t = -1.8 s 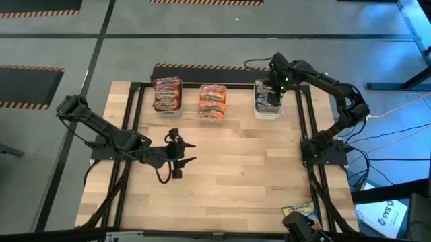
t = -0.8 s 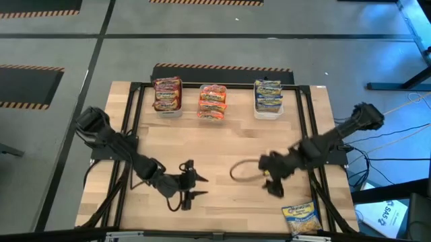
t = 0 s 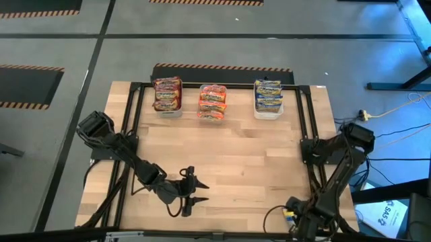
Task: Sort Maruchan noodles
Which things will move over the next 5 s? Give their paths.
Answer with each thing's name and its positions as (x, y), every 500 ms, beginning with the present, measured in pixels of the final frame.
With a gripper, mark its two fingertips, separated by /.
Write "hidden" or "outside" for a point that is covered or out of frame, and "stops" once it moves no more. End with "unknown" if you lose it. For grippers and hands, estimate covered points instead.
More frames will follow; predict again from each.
blue and yellow noodle packet: (302, 218) (288, 213) (266, 195) (250, 180) (247, 176) (246, 177) stops
robot's left gripper: (209, 188)/(209, 198) (210, 188)/(209, 198) (210, 186)/(210, 196) (211, 183)/(212, 192) (225, 174)/(227, 182) (228, 168)/(232, 175) (225, 169)/(227, 177) (234, 182)/(236, 190) (231, 183)/(233, 191) stops
robot's right gripper: (303, 225)/(305, 222) (293, 218)/(293, 218) (263, 193)/(263, 193) (249, 174)/(249, 174) (268, 162)/(268, 162) (256, 180)/(256, 180) (261, 185)/(261, 184) (248, 166)/(250, 161) (245, 173)/(248, 165) (242, 178)/(245, 173) (241, 181)/(243, 177)

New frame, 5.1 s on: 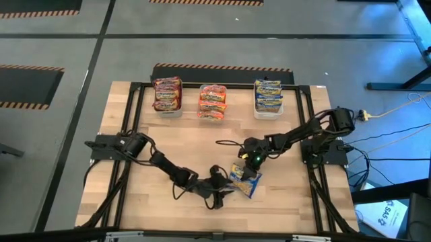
blue and yellow noodle packet: (244, 180) (245, 178) (256, 139) (269, 105) (268, 104) (268, 104) (270, 104) (272, 106) (273, 107) stops
robot's left gripper: (231, 183)/(232, 191) (229, 186)/(229, 196) (220, 184)/(220, 194) (220, 184)/(220, 194) (220, 183)/(220, 193) (220, 181)/(221, 191) (220, 182)/(221, 192) (220, 181)/(221, 191) (220, 181)/(221, 191) (221, 181)/(221, 191) (221, 175)/(222, 183)
robot's right gripper: (241, 181)/(243, 177) (243, 177)/(243, 176) (257, 147)/(257, 144) (272, 108)/(272, 106) (269, 104)/(269, 102) (269, 106)/(269, 104) (272, 104)/(272, 102) (272, 111)/(272, 109) (272, 111)/(271, 108) (269, 109)/(271, 101) (255, 128)/(256, 121)

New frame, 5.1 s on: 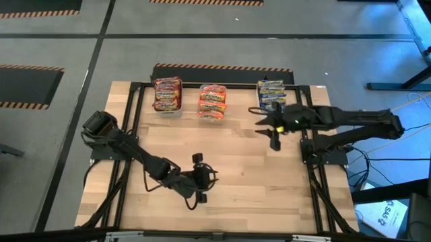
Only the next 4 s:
robot's left gripper: (219, 173)/(219, 179) (213, 174)/(213, 174) (198, 153)/(198, 153) (181, 133)/(181, 133) (173, 129)/(173, 129) stops
robot's right gripper: (255, 131)/(256, 124) (264, 141)/(264, 141) (267, 140)/(267, 140) (269, 142)/(269, 142) (268, 138)/(268, 138) (270, 147)/(270, 147) stops

